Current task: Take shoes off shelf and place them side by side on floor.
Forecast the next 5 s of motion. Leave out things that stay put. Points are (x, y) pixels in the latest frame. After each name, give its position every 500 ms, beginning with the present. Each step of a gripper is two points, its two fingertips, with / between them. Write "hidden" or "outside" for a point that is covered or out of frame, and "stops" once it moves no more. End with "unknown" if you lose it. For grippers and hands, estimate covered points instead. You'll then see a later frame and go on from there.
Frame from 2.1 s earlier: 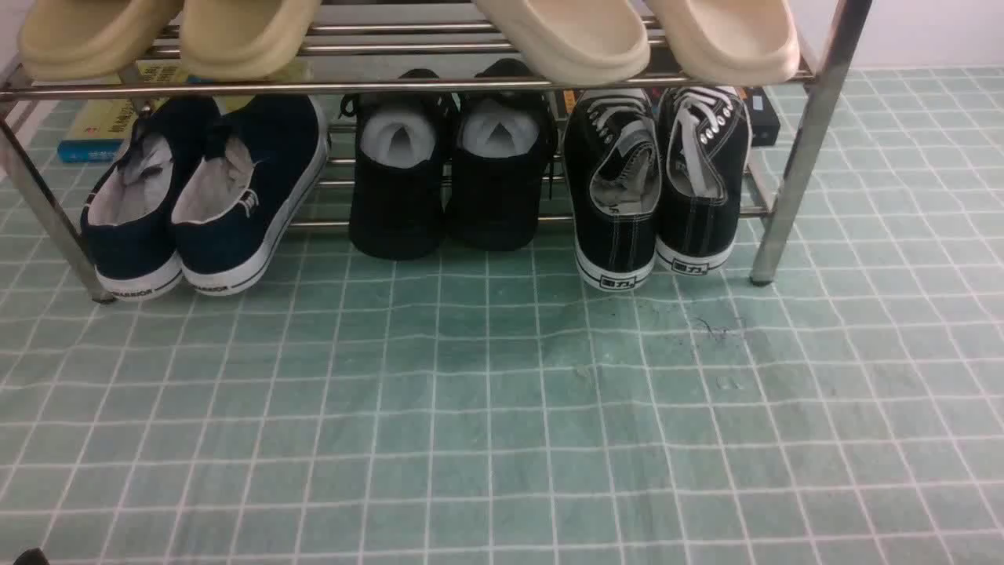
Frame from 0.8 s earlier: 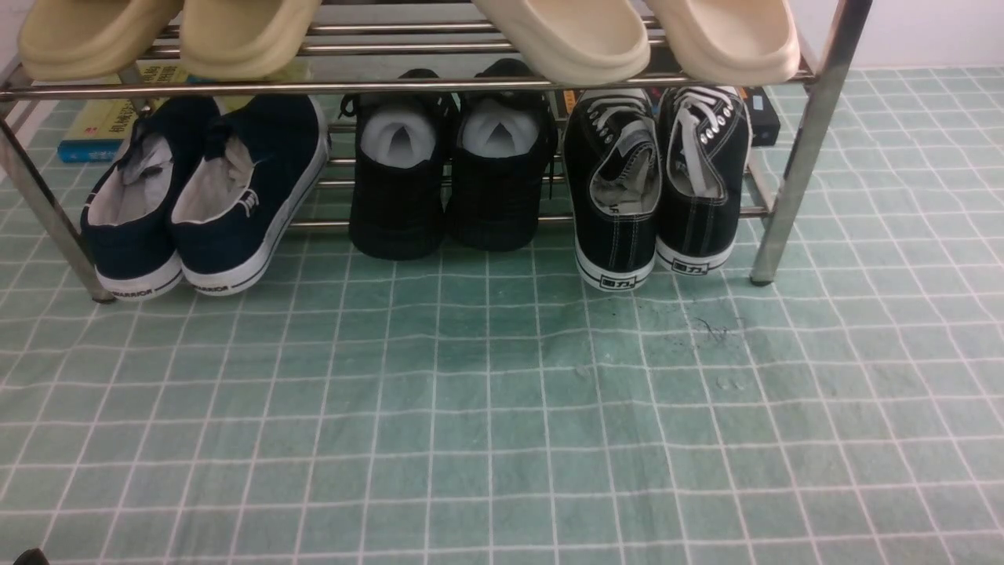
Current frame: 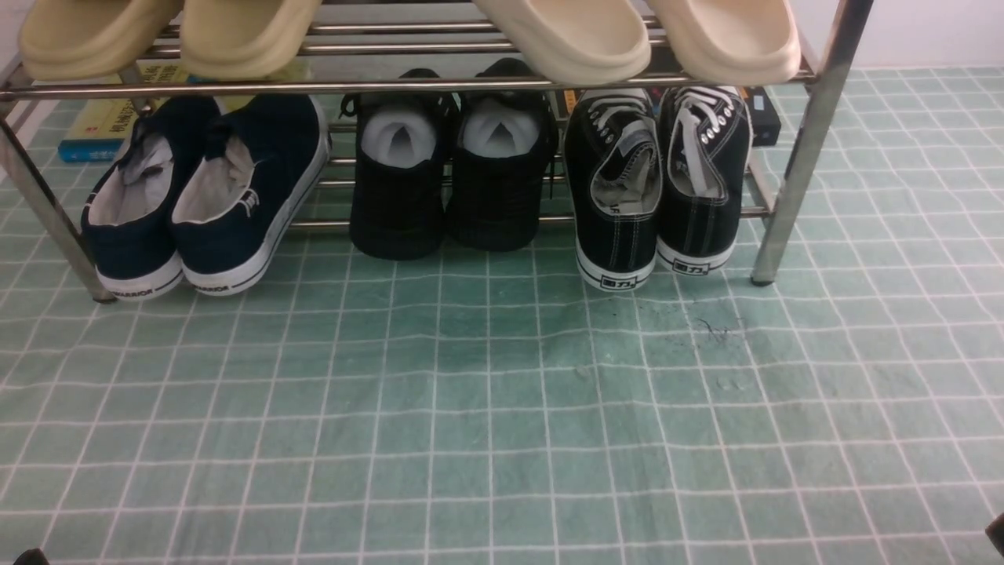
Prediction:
black canvas sneaker with white laces: (613, 188) (613, 188) (613, 188) (613, 188) (613, 188) (617, 192) (675, 210) (728, 310) (682, 430) (633, 384) (640, 365)
robot's right gripper: (996, 536)/outside outside (799, 468)/(800, 468) (628, 238)/(643, 235) (570, 207)/(612, 193) (587, 224)/(590, 223) (643, 188)/(645, 188) (730, 315)/(732, 313) (654, 408)/(657, 407) (608, 407)/(611, 405) (624, 383)/(628, 382)

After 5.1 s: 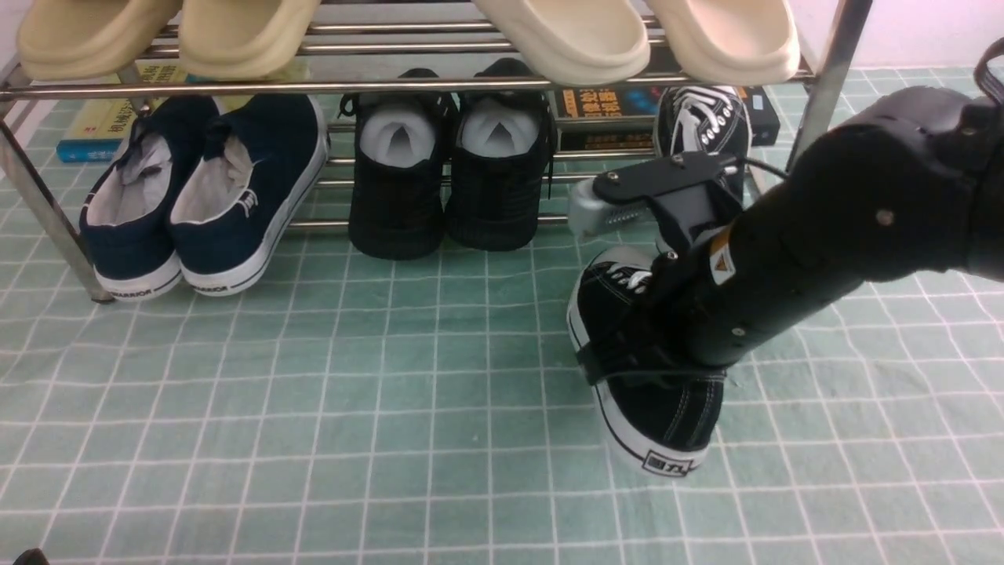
black canvas sneaker with white laces: (645, 363) (613, 372) (612, 378) (611, 384) stops
black canvas sneaker with white laces: (701, 177) (701, 177) (701, 177) (701, 177) (701, 179) (727, 211) (788, 309) (775, 339) (740, 334) (727, 353) (718, 370)
robot's right gripper: (625, 378)/(629, 376) (585, 398)/(597, 395) (633, 332)/(657, 325) (723, 177)/(750, 178) (650, 193)/(709, 188) (689, 209)/(692, 209) (810, 328)/(813, 328) (765, 318)/(767, 317) (727, 336)/(730, 335) (698, 406)/(705, 404) (716, 450)/(748, 440)

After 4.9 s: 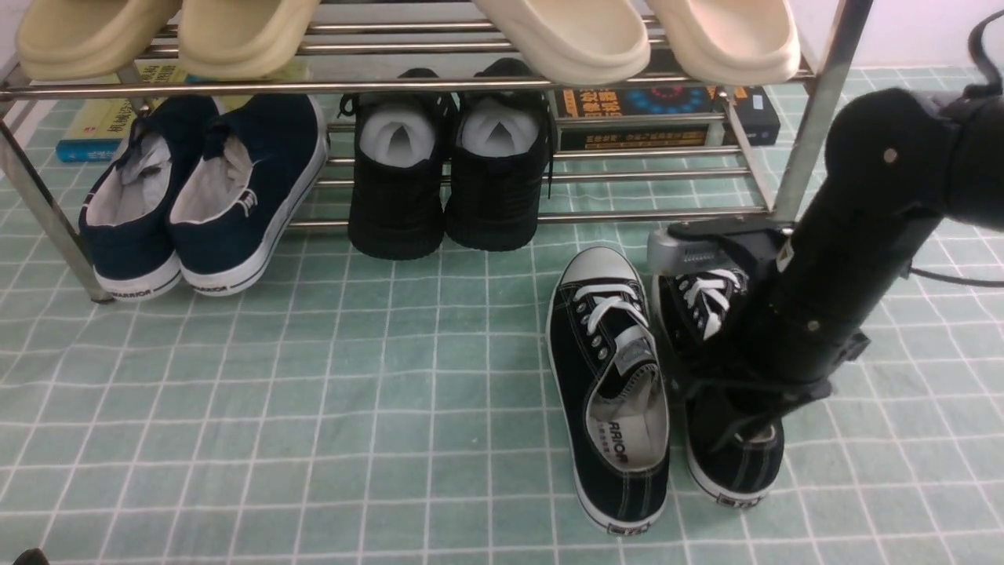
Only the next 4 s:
robot's right gripper: (698, 445)/(733, 437) (876, 404)/(878, 403) (988, 443)/(988, 443) (999, 436)/(1000, 435) (1002, 437)/outside outside outside stops

